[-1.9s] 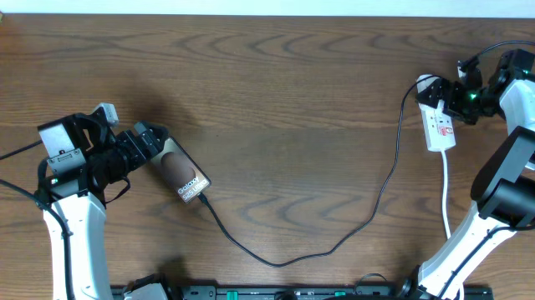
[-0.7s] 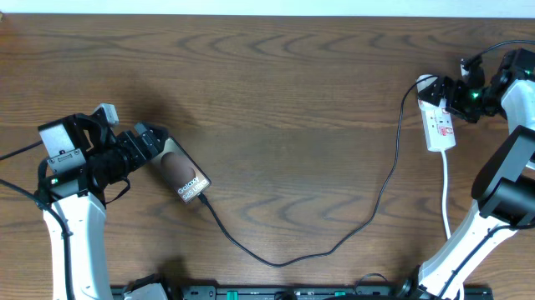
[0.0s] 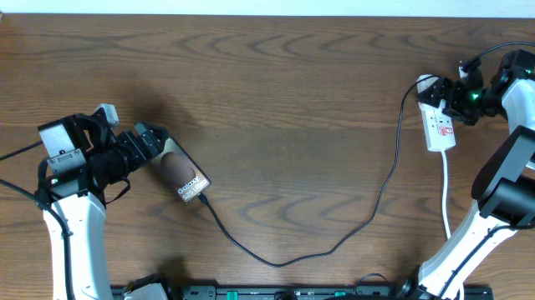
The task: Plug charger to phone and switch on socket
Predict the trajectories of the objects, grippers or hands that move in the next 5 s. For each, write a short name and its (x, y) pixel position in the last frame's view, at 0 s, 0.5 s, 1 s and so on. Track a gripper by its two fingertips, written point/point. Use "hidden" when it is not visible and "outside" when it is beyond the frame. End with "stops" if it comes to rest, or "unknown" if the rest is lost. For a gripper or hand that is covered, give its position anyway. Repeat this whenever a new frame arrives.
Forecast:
robot's right gripper: (419, 97)/(443, 110) (419, 97)/(443, 110) (430, 87)/(456, 102) (429, 88)/(456, 102) (421, 90)/(451, 102) (422, 90)/(451, 103) (417, 97)/(446, 110) stops

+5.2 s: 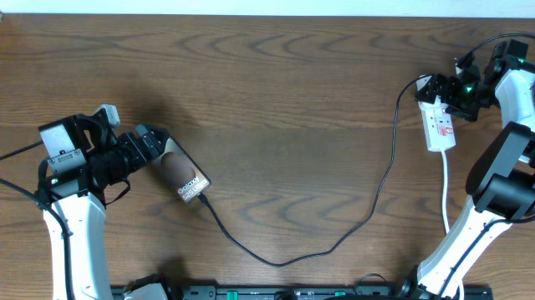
robot's left gripper: (140, 150)/(167, 133) (140, 150)/(167, 133) (140, 150)/(167, 133) (138, 151)/(166, 134) (138, 151)/(165, 134) (138, 151)/(165, 134) (137, 153)/(165, 135) (136, 147)/(168, 135) (162, 160)/(200, 165) (152, 169)/(194, 175) (144, 170)/(187, 173)
robot's right gripper: (417, 97)/(445, 110) (415, 96)/(443, 109) (415, 95)/(443, 110) (431, 97)/(463, 116) (461, 85)/(501, 109) stops

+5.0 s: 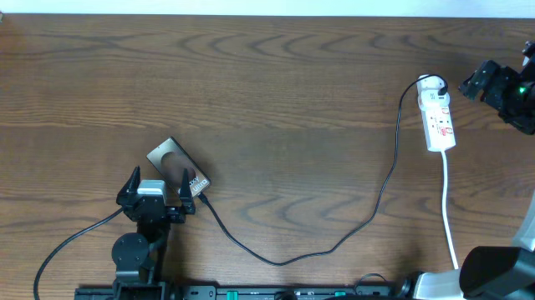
robot's right gripper: (463, 85)/(504, 110) (463, 85)/(504, 110) (463, 85)/(504, 110) (466, 86)/(507, 111) (459, 64)/(503, 83) (420, 105)/(466, 113) (391, 151)/(437, 149) (376, 171)/(422, 164) (375, 175)/(421, 166) (370, 176)/(416, 166) (370, 176)/(416, 166)

